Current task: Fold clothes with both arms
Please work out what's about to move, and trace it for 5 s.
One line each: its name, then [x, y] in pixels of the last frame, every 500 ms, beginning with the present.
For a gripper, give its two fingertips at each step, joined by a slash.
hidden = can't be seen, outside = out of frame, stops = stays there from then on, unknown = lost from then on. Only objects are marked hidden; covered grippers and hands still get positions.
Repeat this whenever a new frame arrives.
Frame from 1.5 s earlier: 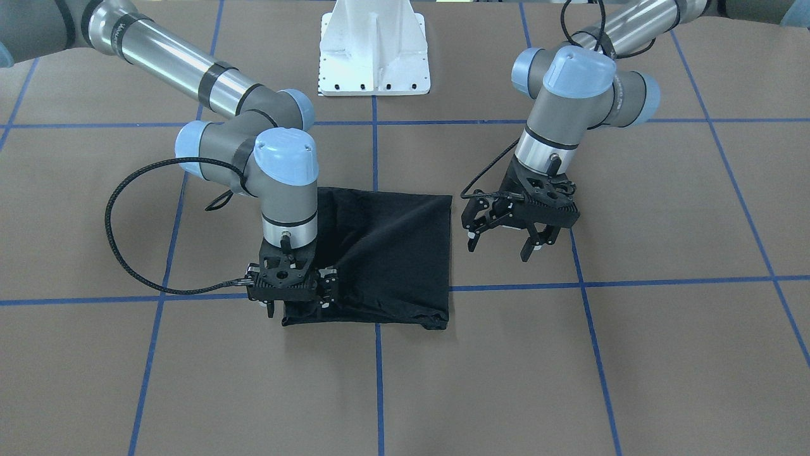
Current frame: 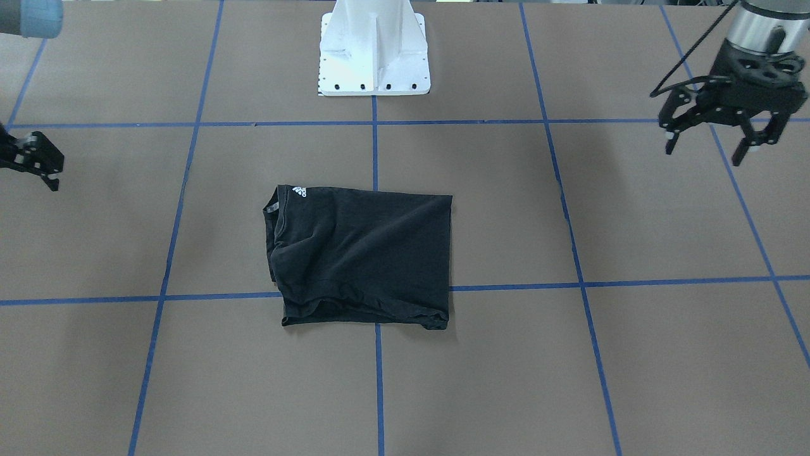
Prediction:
robot's left gripper: [729, 164]/[668, 154] outside/[790, 149] outside outside outside outside stops
robot's right gripper: [58, 188]/outside outside outside stops

